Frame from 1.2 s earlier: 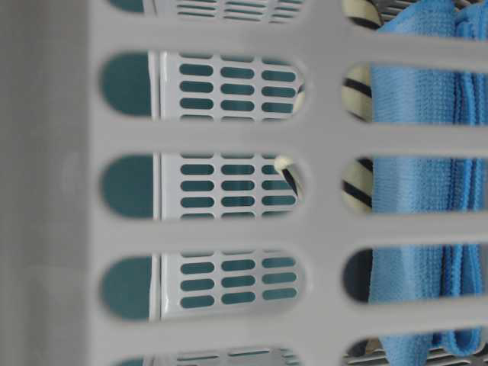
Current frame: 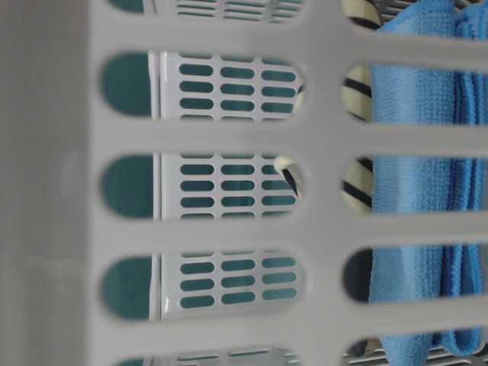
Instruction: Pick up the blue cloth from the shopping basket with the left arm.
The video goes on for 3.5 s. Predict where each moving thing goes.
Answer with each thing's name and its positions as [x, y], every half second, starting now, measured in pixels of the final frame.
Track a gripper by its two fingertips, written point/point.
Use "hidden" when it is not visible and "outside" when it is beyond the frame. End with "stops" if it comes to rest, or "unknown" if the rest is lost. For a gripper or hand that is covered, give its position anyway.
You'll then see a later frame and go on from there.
blue cloth: [429, 181] [429, 181] [430, 184] [427, 186] [141, 149] hidden hidden hidden
black and white gripper: outside [364, 162]/[324, 141] [395, 169]/[369, 150] [437, 181]/[435, 164] [141, 156]/[133, 149] outside outside outside

